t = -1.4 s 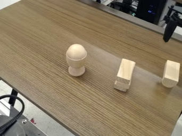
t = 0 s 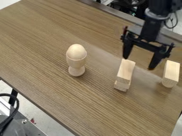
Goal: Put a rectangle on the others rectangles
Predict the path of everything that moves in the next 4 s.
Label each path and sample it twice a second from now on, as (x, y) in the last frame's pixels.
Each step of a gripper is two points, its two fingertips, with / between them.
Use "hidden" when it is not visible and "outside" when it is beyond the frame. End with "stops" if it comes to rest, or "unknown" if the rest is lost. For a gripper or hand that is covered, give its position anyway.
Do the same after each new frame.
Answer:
plain wooden rectangular block: (126, 71) (126, 71) (126, 71) (128, 69) (140, 60) (161, 52) (179, 60) (178, 63) (176, 66)
black robot gripper: (125, 59)/(150, 69) (120, 63)/(145, 73) (116, 66)/(139, 77) (118, 69)/(136, 76) (131, 62)/(148, 68) (152, 53)/(168, 60) (171, 60)/(181, 67) (170, 63)/(181, 70) (168, 65)/(181, 72)

